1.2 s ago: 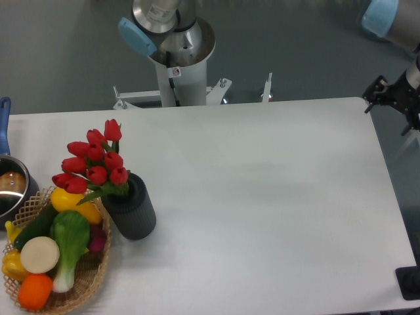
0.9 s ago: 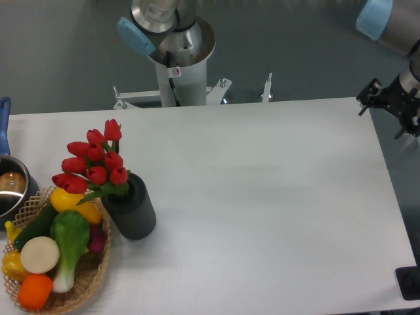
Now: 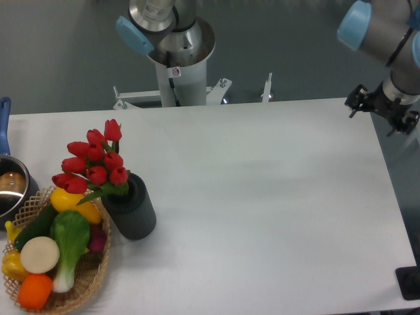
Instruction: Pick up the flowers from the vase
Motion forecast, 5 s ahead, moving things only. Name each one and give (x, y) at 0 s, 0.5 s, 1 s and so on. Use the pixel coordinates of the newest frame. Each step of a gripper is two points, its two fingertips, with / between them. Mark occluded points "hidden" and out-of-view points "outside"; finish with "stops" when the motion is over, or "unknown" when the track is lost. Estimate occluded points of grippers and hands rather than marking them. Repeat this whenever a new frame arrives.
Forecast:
gripper: (386, 132)/(352, 117) (377, 126)/(341, 114) (351, 123)/(313, 113) (306, 130)/(268, 117) (251, 152)/(215, 132) (201, 171)/(171, 146) (171, 176)/(146, 147) (151, 192)/(127, 160) (137, 196)/(116, 162) (127, 191)/(113, 168) (122, 182)/(119, 176)

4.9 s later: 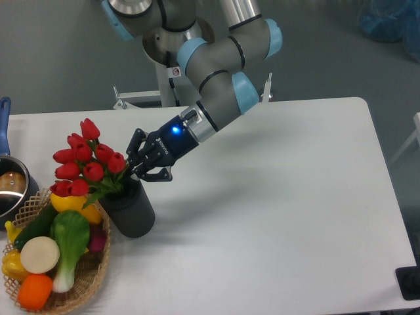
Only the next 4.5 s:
red tulip bouquet: (93, 167) (91, 168) (91, 156) (93, 140) (97, 130) (113, 117) (145, 114) (192, 148) (240, 183) (287, 218)
gripper: (122, 183)/(118, 175) (120, 177)/(119, 176) (117, 166)/(117, 165) (119, 153)/(118, 152) (119, 144)/(118, 143) (128, 133)/(127, 132) (164, 136)/(163, 135) (243, 167)/(243, 167) (285, 183)/(285, 183) (303, 188)/(303, 188)

